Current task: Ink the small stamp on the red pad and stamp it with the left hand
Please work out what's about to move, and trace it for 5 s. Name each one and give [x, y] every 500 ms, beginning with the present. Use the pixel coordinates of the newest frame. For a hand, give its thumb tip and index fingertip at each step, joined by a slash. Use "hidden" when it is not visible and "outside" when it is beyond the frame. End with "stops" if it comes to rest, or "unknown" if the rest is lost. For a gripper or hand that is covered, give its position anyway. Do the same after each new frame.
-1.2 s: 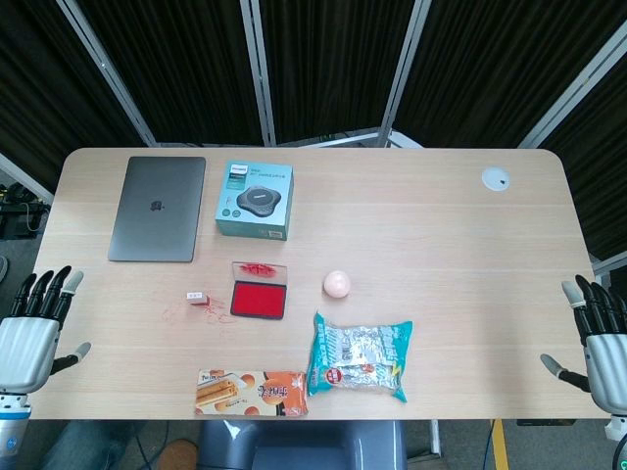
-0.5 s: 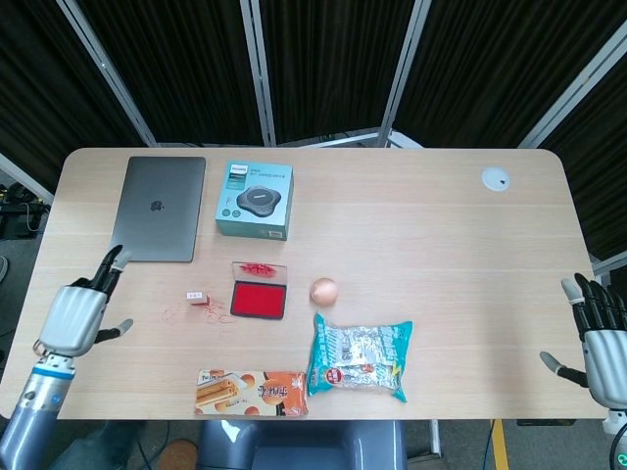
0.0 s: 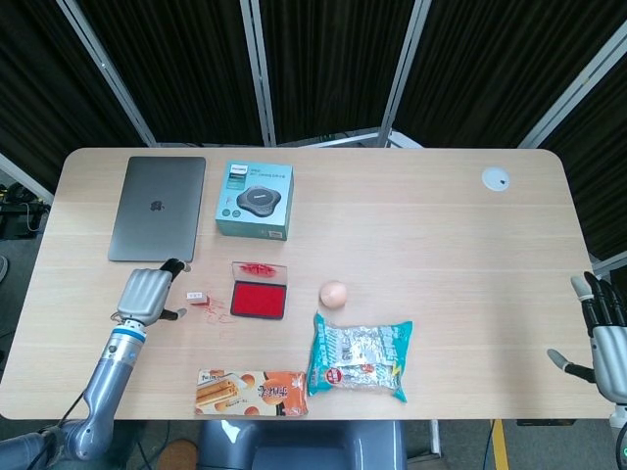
small white and red stamp: [198, 299] [198, 299] [198, 299] [198, 299] [198, 297] [219, 294] [249, 297] [257, 298] [259, 298] [259, 298] [251, 294]
pale pink ball: [334, 295] [349, 292] [351, 290] [337, 291] [330, 288] [339, 288] [349, 287] [350, 284] [345, 286] [338, 293] [334, 298]
left hand: [184, 310]/[188, 267] [192, 306]/[197, 274] [197, 302]/[202, 278] [198, 301]/[203, 281] [199, 300]/[201, 286] [221, 297]/[224, 284] [249, 301]/[254, 286] [257, 301]/[262, 287] [260, 301]/[264, 287] [260, 301]/[265, 288] [253, 297]/[258, 284]
right hand: [550, 352]/[574, 278] [550, 351]/[574, 278] [549, 351]/[572, 278] [549, 351]/[572, 278] [549, 351]/[572, 278] [551, 350]/[575, 277] [558, 347]/[582, 275] [561, 346]/[588, 274] stops

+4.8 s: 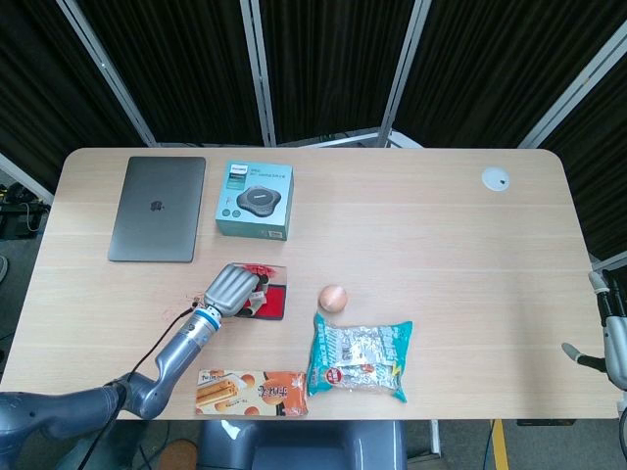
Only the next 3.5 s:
small white and red stamp: [258, 298] [242, 288] [197, 288] [199, 293] stops
pale pink ball: [333, 299] [336, 297] [346, 291] [350, 285] [345, 290] [334, 294] [334, 294] [344, 291]
left hand: [259, 301]/[265, 288] [244, 292]/[248, 277] [199, 292]/[202, 277] [201, 296]/[204, 282] [199, 297]/[202, 283] [199, 298]/[201, 284] [196, 311]/[204, 280] [191, 308]/[200, 275]
right hand: [563, 345]/[592, 273] [561, 346]/[588, 274] [555, 347]/[581, 274] stops

